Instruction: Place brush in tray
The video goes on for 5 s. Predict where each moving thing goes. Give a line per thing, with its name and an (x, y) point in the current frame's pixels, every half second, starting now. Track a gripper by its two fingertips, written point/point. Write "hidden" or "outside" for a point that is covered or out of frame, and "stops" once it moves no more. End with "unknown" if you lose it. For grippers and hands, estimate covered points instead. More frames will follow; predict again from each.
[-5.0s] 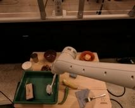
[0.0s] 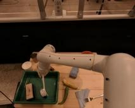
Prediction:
white dish brush: (44, 86) (44, 86) (45, 86) (46, 86) (47, 86) (48, 86) (49, 86) (49, 86) (50, 86) stops
robot's right gripper: (42, 78)/(40, 79) (45, 78)/(39, 80) (46, 78)/(40, 80) (47, 78)/(41, 80) (47, 79)/(43, 80) (47, 79)/(44, 80) (48, 78)/(45, 79) (48, 79)/(46, 79) (48, 79)/(46, 80) (49, 79)/(46, 80) (50, 79)/(45, 80)

